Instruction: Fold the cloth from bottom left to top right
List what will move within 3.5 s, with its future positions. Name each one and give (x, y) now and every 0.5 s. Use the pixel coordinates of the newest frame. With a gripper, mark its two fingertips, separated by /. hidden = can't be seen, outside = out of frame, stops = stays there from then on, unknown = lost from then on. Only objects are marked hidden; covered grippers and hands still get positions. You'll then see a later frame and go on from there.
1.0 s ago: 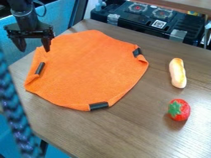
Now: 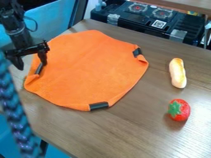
orange cloth: (86, 70) (85, 70) (82, 71) (84, 70) (91, 68) (96, 66) (100, 64) (104, 62)
black robot gripper: (21, 70)/(45, 65) (25, 74)/(40, 69) (28, 72)/(33, 72) (39, 61)/(44, 61) (65, 47)/(70, 46) (87, 47)/(93, 45) (105, 49)/(112, 46) (119, 51)/(127, 47)

